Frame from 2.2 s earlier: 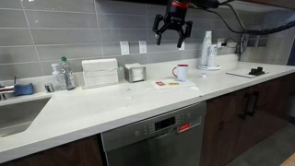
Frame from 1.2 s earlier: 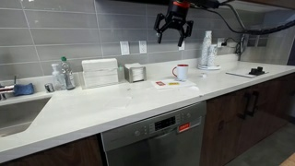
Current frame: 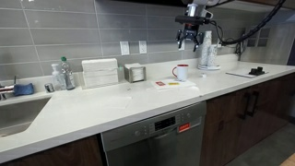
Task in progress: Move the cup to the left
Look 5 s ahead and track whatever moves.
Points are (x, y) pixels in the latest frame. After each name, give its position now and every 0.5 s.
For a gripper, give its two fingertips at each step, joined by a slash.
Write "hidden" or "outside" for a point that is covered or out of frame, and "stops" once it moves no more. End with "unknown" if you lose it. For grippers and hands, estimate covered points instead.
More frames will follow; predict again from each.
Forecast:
white mug with red handle: (181, 72) (181, 72) (181, 72) (181, 72) (181, 72) (181, 72) (181, 72) (181, 72) (181, 71) (177, 64) (170, 58)
gripper: (194, 52)/(181, 49) (196, 56)/(186, 54) (195, 59)/(187, 56) (195, 59)/(187, 56) (191, 64)/(184, 60) (188, 68)/(182, 64) (187, 71)/(182, 68) (186, 73)/(184, 71) (186, 71)/(185, 71) (184, 62)/(184, 62) (176, 57)/(175, 57)

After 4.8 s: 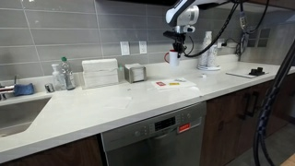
white mug with red handle: (173, 58) (165, 58) (159, 59) (158, 59) (153, 59) (130, 58) (124, 67) (123, 70) (118, 78) (114, 85) (114, 89)
gripper: (179, 58)/(178, 57) (172, 57)/(171, 57) (167, 58)/(166, 57) (167, 58)/(165, 58) (162, 57)/(160, 57) (138, 55)/(136, 55) (132, 64)/(131, 64) (132, 66)/(130, 66) (126, 74)/(124, 74) (122, 79)/(121, 80) (121, 84)/(119, 84)

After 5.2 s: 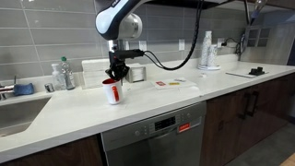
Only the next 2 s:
gripper: (121, 85)/(119, 86) (121, 86)/(118, 87) (123, 77)/(113, 80) (130, 59)/(116, 62) (152, 54)/(139, 56)

